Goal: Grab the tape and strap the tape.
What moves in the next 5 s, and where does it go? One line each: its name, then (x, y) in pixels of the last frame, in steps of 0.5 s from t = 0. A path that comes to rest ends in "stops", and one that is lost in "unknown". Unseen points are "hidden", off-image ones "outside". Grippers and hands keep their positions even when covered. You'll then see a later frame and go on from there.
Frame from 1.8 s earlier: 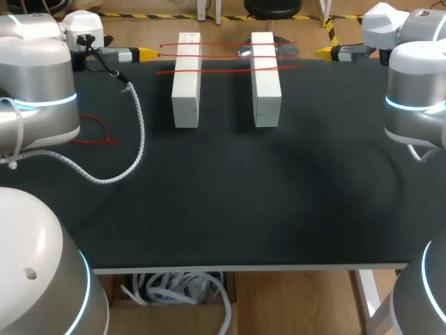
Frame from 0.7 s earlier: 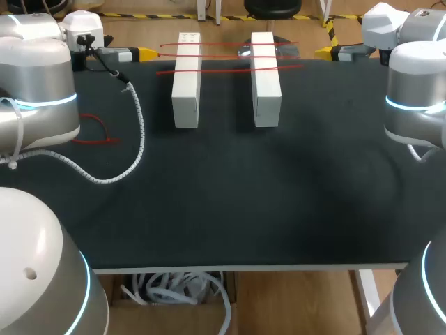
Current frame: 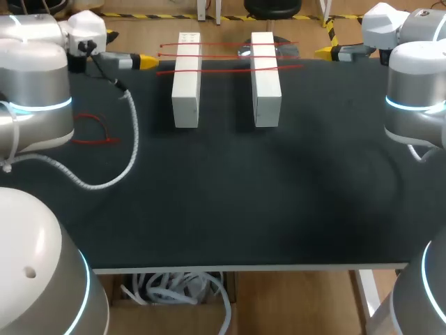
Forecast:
robot's left gripper: (136, 47) (138, 61) (144, 63) (147, 65) (148, 70) (153, 71) (153, 69) (154, 71) (155, 74) (155, 75) (158, 76)

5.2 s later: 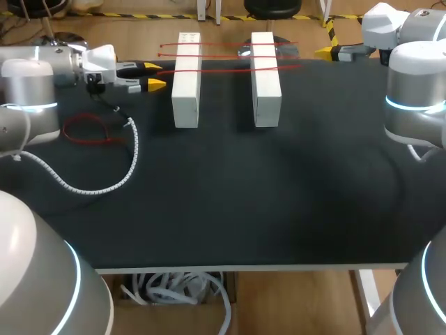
robot's left gripper: (159, 75) (161, 74) (158, 73) (157, 74) (158, 72) (158, 73) (157, 75) (158, 75) (158, 74) (157, 73) (155, 59)

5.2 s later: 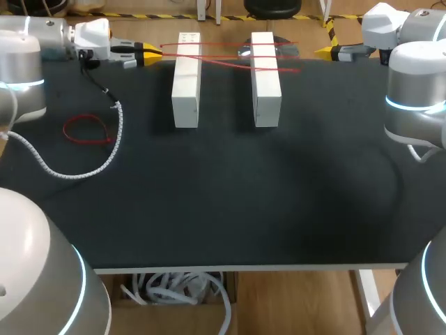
red cable tie: (229, 64) (231, 48) (237, 29) (250, 12) (264, 1) (279, 1) (303, 1) (307, 2) (311, 2) stops
robot's left gripper: (156, 54) (162, 31) (169, 10) outside outside outside outside stops
robot's right gripper: (338, 36) (338, 36) (338, 36) (338, 36) (338, 36) (338, 36) (338, 36) (338, 36) (335, 36) (356, 22) (352, 19)

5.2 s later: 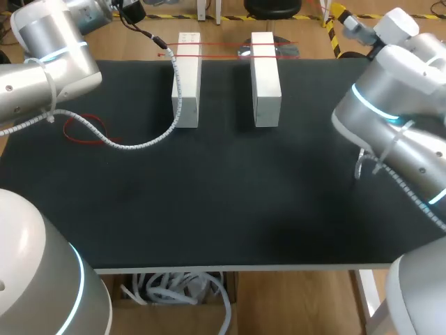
red cable tie: (311, 2) (311, 2) (311, 2) (311, 2) (311, 2) (311, 2) (311, 2) (316, 2) (321, 2) stops
robot's right gripper: (351, 19) (334, 9) (328, 13) (337, 10) (333, 7) stops

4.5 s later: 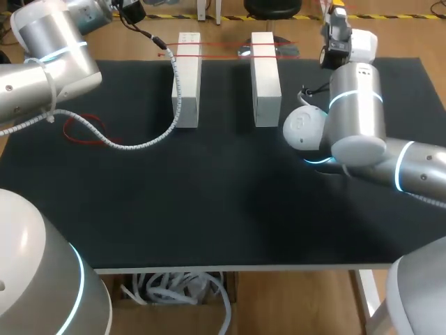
red cable tie: (324, 3) (322, 3) (310, 4) (297, 7) (290, 9) (287, 11) (287, 11) (286, 12) (286, 13) (282, 12) (277, 8)
robot's right gripper: (335, 4) (334, 4) (332, 5) (332, 7) (331, 8) (331, 9) (330, 9) (329, 10) (331, 10) (330, 0) outside

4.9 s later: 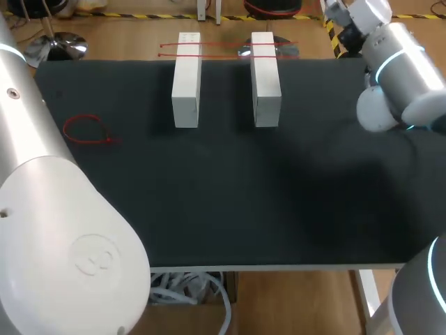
red cable tie: (277, 8) (275, 8) (273, 9) (272, 11) (270, 12) (266, 13) (265, 13) hidden hidden hidden hidden

